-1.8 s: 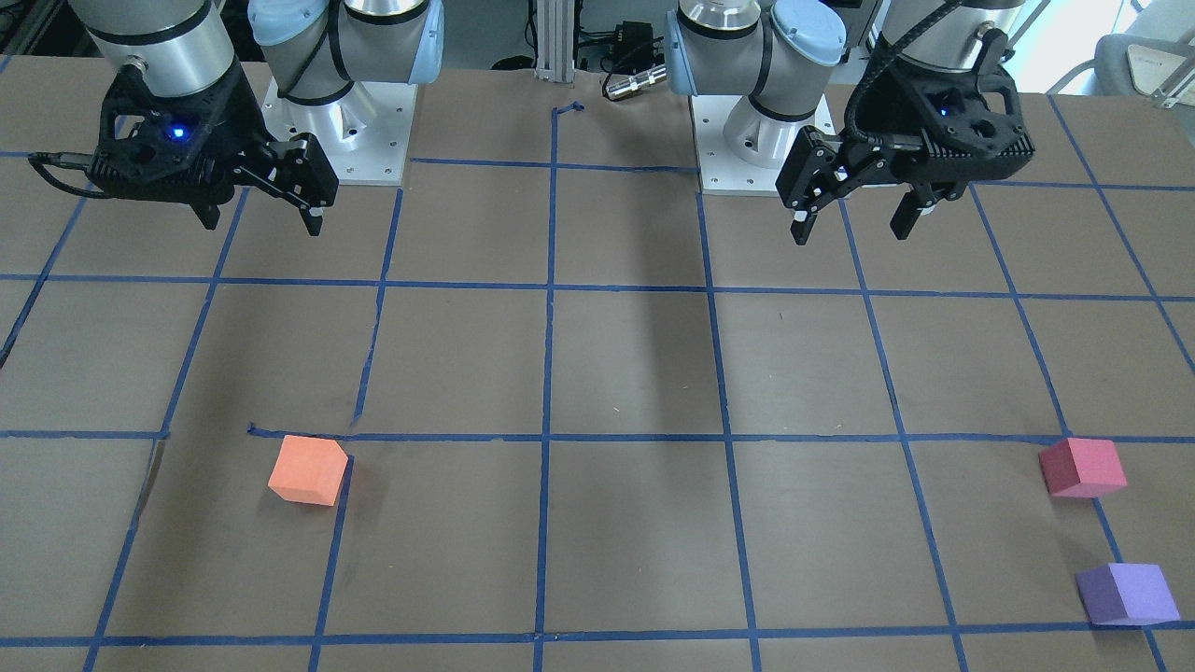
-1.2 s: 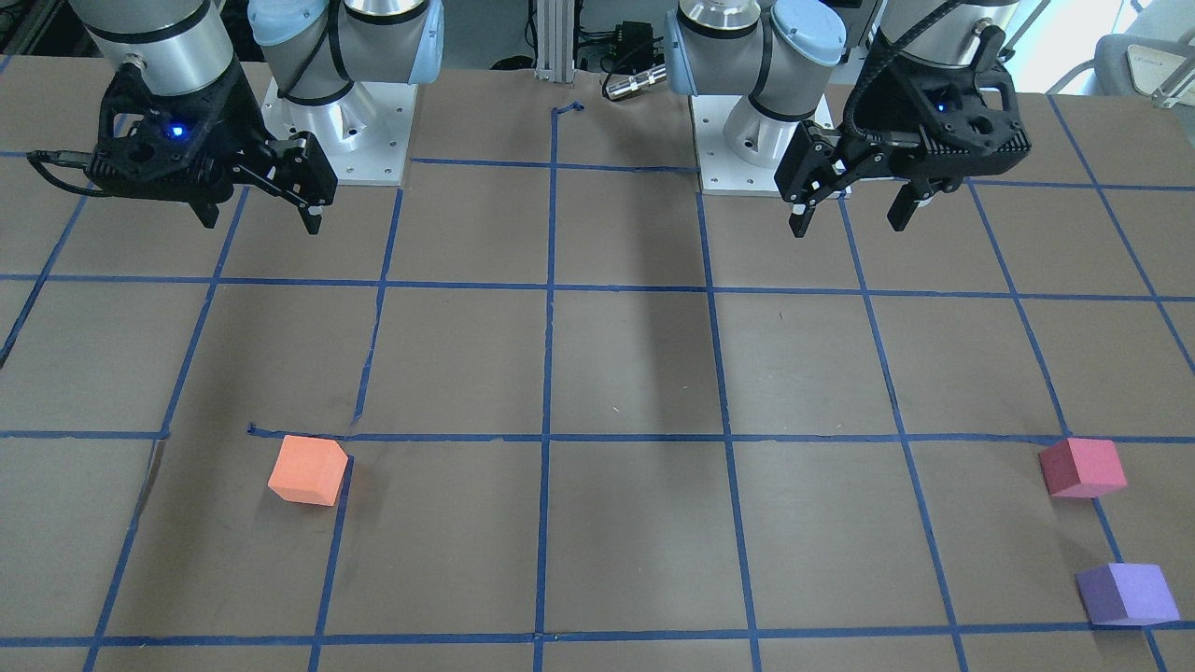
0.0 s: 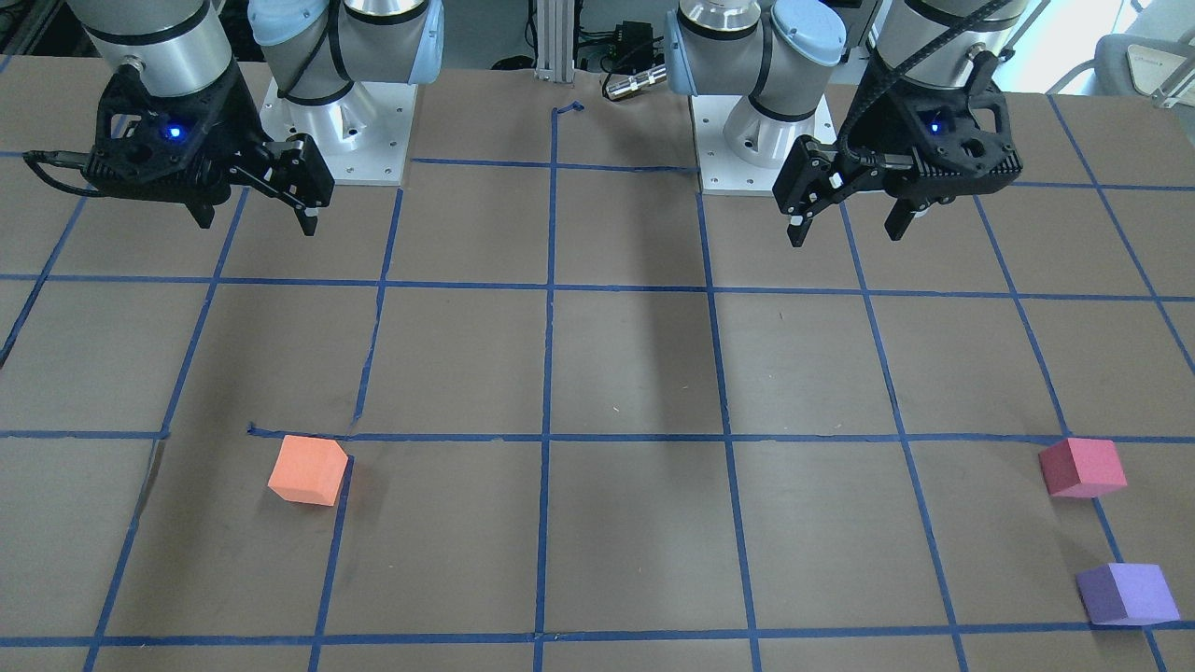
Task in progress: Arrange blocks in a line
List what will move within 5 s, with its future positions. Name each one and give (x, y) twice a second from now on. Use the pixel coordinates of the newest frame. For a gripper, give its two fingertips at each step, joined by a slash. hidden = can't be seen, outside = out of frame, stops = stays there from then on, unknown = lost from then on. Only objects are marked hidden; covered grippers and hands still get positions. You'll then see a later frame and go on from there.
orange block: (308, 470) (308, 470) (308, 470) (308, 470) (308, 470) (308, 470) (309, 471) (310, 472) (361, 475) (431, 475) (513, 473)
robot's right gripper: (310, 232)/(214, 225) (316, 247)/(222, 241) (318, 287)/(226, 281) (333, 377)/(249, 372) (344, 456)/(269, 445) (331, 473)/(261, 457) (338, 474)/(270, 459) (341, 473)/(297, 464) (365, 474)/(321, 468) (473, 461)/(428, 464) (558, 460)/(516, 466)

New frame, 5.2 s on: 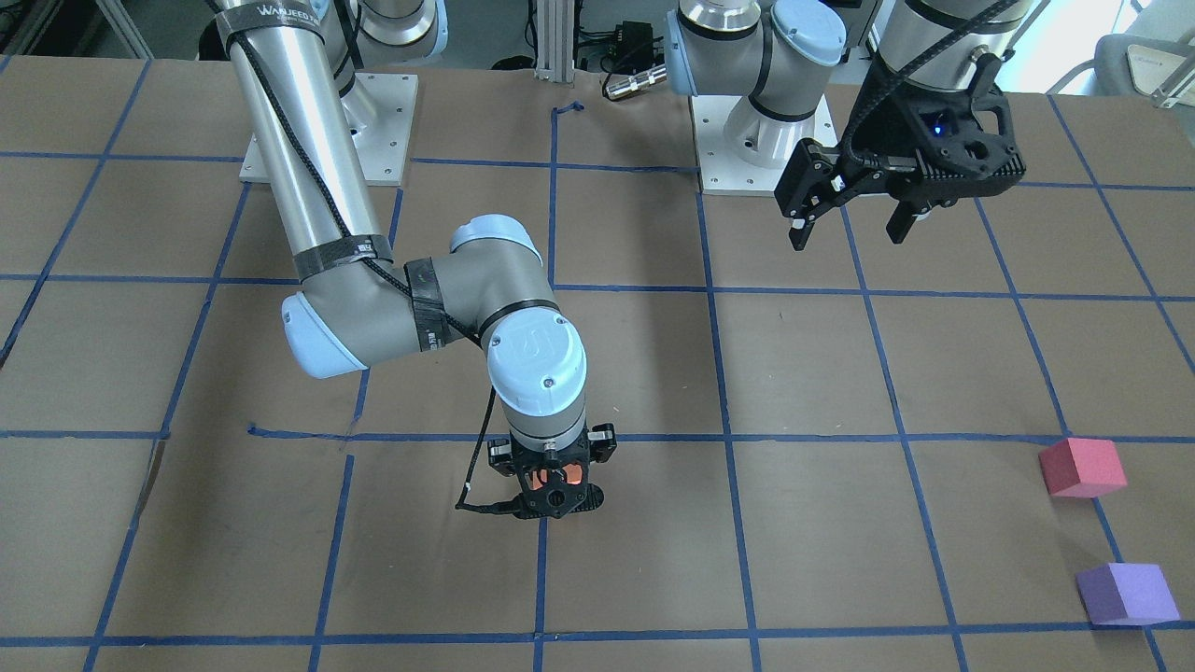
orange block: (551, 472) (564, 469) (578, 466) (584, 465) (584, 465) (584, 465) (584, 465) (584, 465) (584, 465) (586, 470) (650, 499)
robot's left gripper: (886, 238)/(798, 245) (886, 238)/(798, 244) (883, 236)/(795, 242) (860, 245)/(775, 248) (822, 302)/(741, 310) (703, 400)/(625, 409) (633, 436)/(560, 445) (614, 456)/(546, 466) (614, 462)/(549, 474) (607, 476)/(569, 482) (672, 508)/(631, 516)
robot's right gripper: (577, 466)/(535, 471) (602, 461)/(560, 465) (614, 457)/(557, 459) (600, 435)/(526, 437) (486, 361)/(397, 359) (358, 296)/(263, 293) (316, 301)/(220, 294) (319, 270)/(222, 264) (330, 244)/(236, 240) stops

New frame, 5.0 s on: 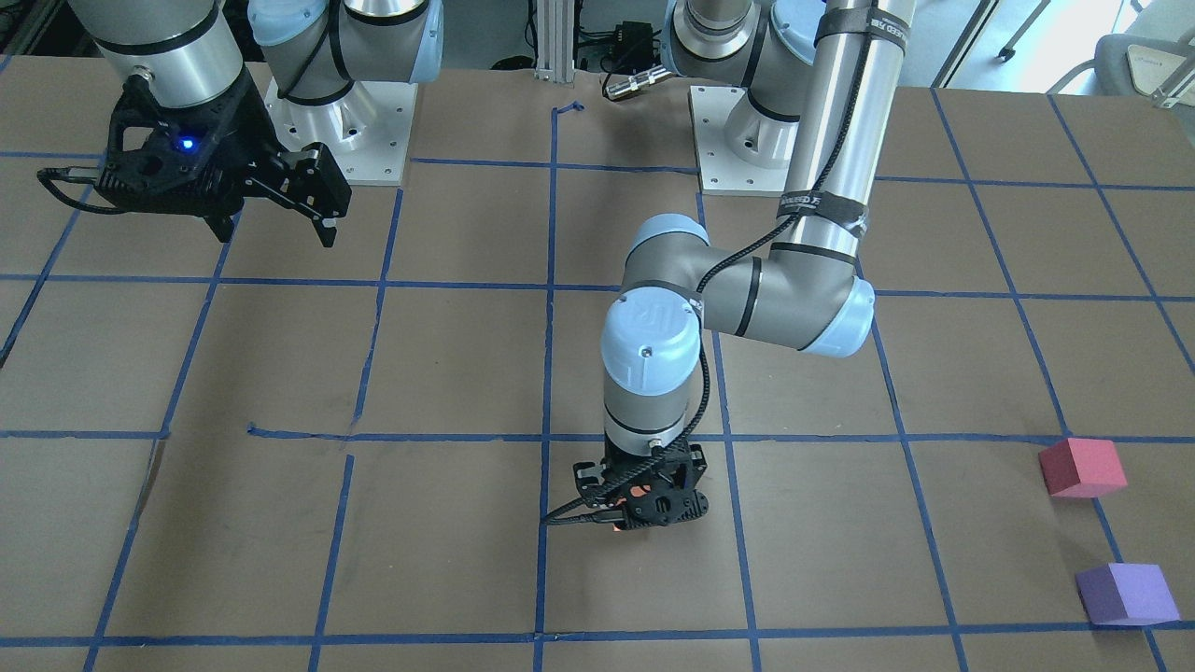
orange block: (639, 497) (776, 529) (899, 524) (1022, 515) (1100, 514) (1119, 523) (1138, 533) (1133, 529) (1124, 524) (1113, 521) (1103, 517)
robot's left gripper: (660, 503)/(619, 510) (795, 535)/(752, 542) (943, 538)/(897, 542) (1071, 524)/(1024, 524) (1152, 524)/(1107, 520) (1165, 544)/(1121, 540) (1150, 546)/(1109, 542) (1142, 539)/(1103, 537) (1130, 537)/(1092, 535) (1113, 532)/(1076, 530) (1103, 528)/(1067, 526)

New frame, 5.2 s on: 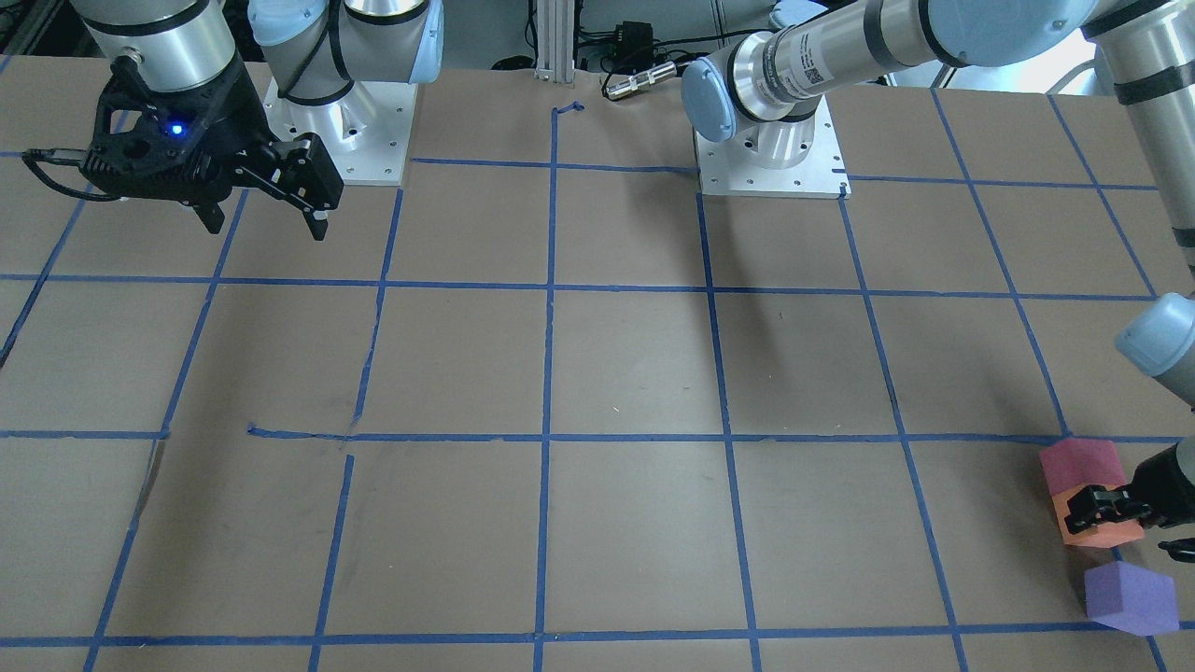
robot's left gripper: (1107, 528)/(1070, 526) (1113, 526)/(1077, 524) (1116, 530)/(1080, 528) (1117, 535)/(1081, 534) (1111, 537)/(1075, 536) (1109, 537)/(1074, 535) (1136, 535)/(1071, 532) (1173, 491)/(1099, 484) outside/(1117, 331) (1184, 232)/(1096, 226) (1099, 230)/(1009, 227)

